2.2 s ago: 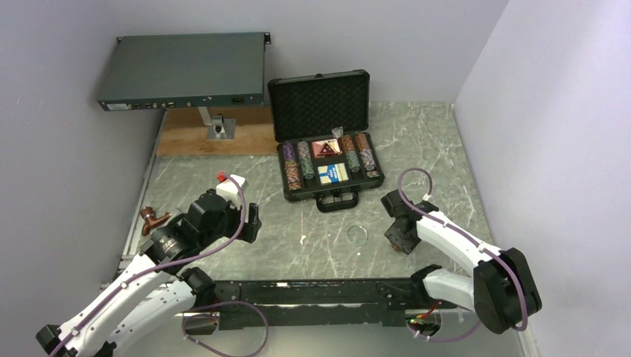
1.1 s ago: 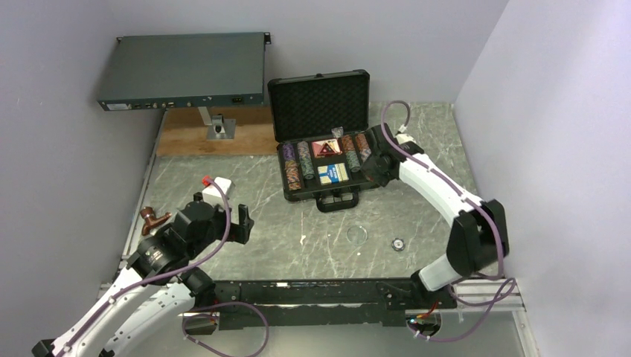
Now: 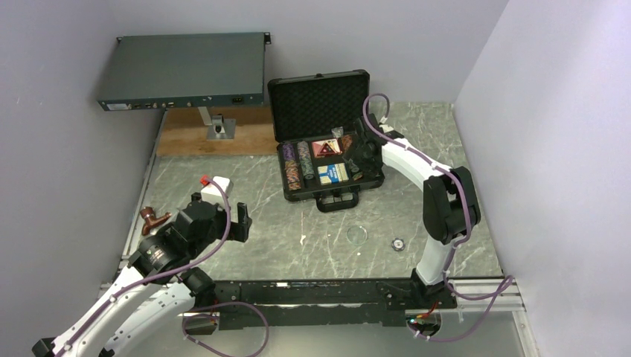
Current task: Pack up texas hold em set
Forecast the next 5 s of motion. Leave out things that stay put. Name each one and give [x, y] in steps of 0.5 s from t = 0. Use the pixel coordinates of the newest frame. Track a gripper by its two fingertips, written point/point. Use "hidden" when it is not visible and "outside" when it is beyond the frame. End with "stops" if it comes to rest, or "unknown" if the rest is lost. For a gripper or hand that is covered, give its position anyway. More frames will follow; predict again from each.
blue and white poker chip: [398, 244] [398, 244] [398, 244] [398, 244] [398, 244] [396, 242] [387, 234] [378, 229] [378, 229] hidden hidden
robot's left gripper: [222, 213]/[251, 220] [222, 213]/[251, 220] [222, 213]/[251, 220] [223, 213]/[251, 220] [223, 213]/[252, 220] [222, 213]/[251, 221] [221, 213]/[250, 220] [222, 213]/[251, 220] [280, 206]/[303, 222] [357, 210]/[373, 231] [375, 220]/[390, 243]
robot's right gripper: [348, 161]/[364, 172] [355, 152]/[370, 161] [389, 205]/[401, 215] [398, 239]/[409, 250] [394, 237]/[406, 251] [396, 240]/[402, 246] [380, 228]/[387, 233] [369, 201]/[371, 202] [400, 142]/[423, 159] [425, 119]/[450, 143] [423, 132]/[448, 156]

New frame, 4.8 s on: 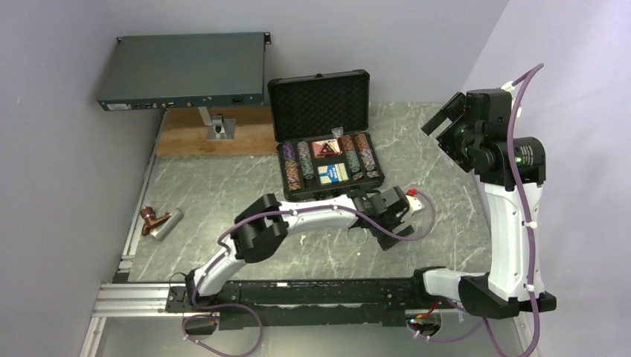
robot's left gripper: [375, 220]/[390, 243] [371, 217]/[385, 240] [374, 222]/[384, 236] [375, 224]/[381, 232] [373, 227]/[379, 235] [359, 205]/[368, 212] [317, 165]/[327, 169] [304, 162]/[314, 165] [304, 173]/[313, 177] [302, 173]/[319, 179] [301, 163]/[322, 170]
robot's right gripper: [427, 127]/[453, 152] [419, 136]/[444, 159] [418, 137]/[443, 160] [418, 140]/[443, 163] [417, 135]/[442, 159] [421, 129]/[446, 154] [428, 119]/[450, 147] [421, 125]/[443, 153] [420, 127]/[441, 154] [421, 128]/[443, 155] [422, 135]/[444, 162]

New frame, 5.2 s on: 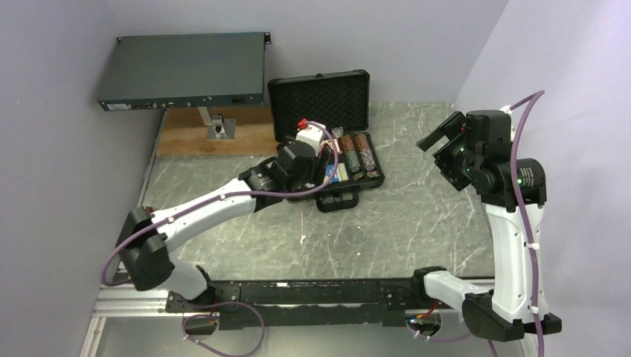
robot's left gripper: [301, 159]/[323, 168] [318, 207]/[337, 224] [337, 222]/[355, 239] [343, 227]/[360, 244] [346, 229]/[362, 245] [347, 229]/[362, 244] [348, 228]/[364, 245] [351, 230]/[363, 243] [346, 229]/[358, 243] [345, 213]/[358, 226] [337, 174]/[352, 185]
robot's right gripper: [420, 143]/[443, 169] [418, 161]/[441, 186] [421, 165]/[443, 192] [424, 172]/[446, 200] [423, 172]/[446, 200] [422, 172]/[446, 199] [421, 171]/[445, 198] [421, 171]/[445, 198] [420, 170]/[445, 197] [420, 165]/[443, 192] [420, 165]/[443, 192]

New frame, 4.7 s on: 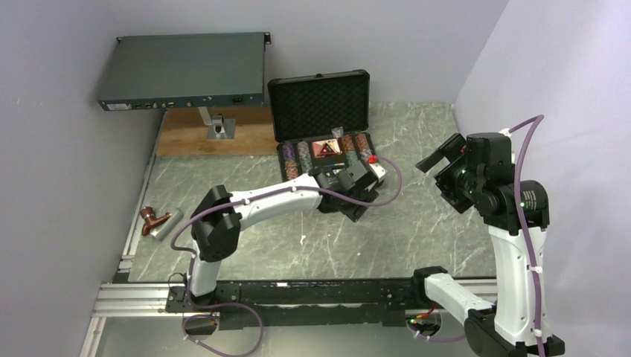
robot's left gripper: [343, 201]/[357, 214] [336, 168]/[351, 179] [323, 171]/[338, 180] [324, 168]/[338, 177] [324, 167]/[338, 176] [325, 166]/[339, 174] [324, 150]/[348, 164] [303, 153]/[329, 167] [253, 192]/[280, 206] [245, 214]/[272, 225] [246, 206]/[274, 216]
robot's right gripper: [420, 164]/[443, 192] [420, 165]/[443, 192] [420, 168]/[442, 196] [418, 168]/[441, 196] [418, 168]/[440, 196] [418, 168]/[440, 196] [418, 168]/[440, 197] [409, 167]/[429, 194] [389, 140]/[409, 165] [362, 81]/[380, 101] [344, 67]/[356, 78]

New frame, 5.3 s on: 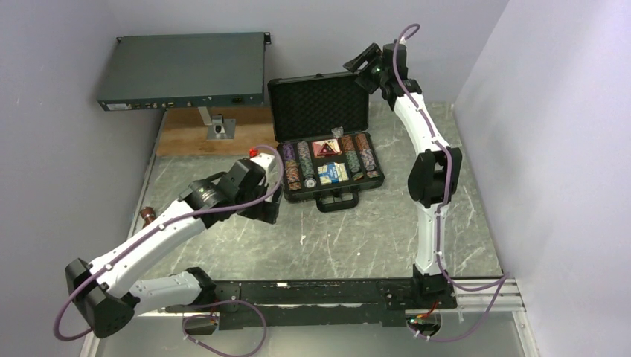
black poker case: [326, 140] [326, 140] [326, 140] [327, 146] [329, 159] [330, 166] stops
robot's left gripper: [248, 205]/[276, 213] [248, 201]/[277, 210] [237, 209]/[267, 215] [232, 217]/[262, 223] [233, 222]/[261, 230] [239, 220]/[266, 230] [261, 190]/[288, 201] [275, 178]/[301, 186] stops
robot's right gripper: [344, 66]/[355, 80] [346, 65]/[351, 76] [348, 74]/[349, 74] [359, 96]/[359, 97] [352, 131]/[356, 139] [364, 155]/[371, 166] [360, 161]/[372, 169] [350, 208]/[357, 215] [343, 203]/[347, 209] [341, 200]/[344, 205] [338, 200]/[341, 204]

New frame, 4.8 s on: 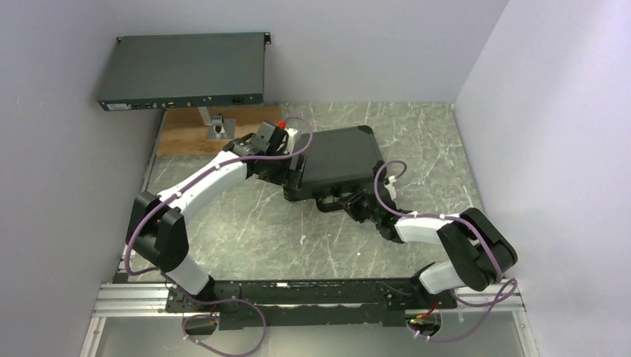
robot's left gripper: [277, 181]/[301, 188] [276, 183]/[300, 190] [276, 182]/[300, 189] [275, 184]/[299, 191] [276, 183]/[300, 190] [275, 186]/[299, 193] [275, 189]/[298, 196] [273, 195]/[296, 201] [274, 196]/[297, 202] [277, 198]/[299, 204] [279, 202]/[300, 208]
robot's right gripper: [338, 199]/[341, 204] [332, 200]/[335, 205] [335, 199]/[338, 204] [340, 199]/[340, 199] [340, 198]/[340, 198] [337, 193]/[339, 195] [337, 190]/[340, 193] [336, 189]/[340, 192] [335, 189]/[339, 192] [336, 189]/[339, 191] [317, 116]/[320, 121]

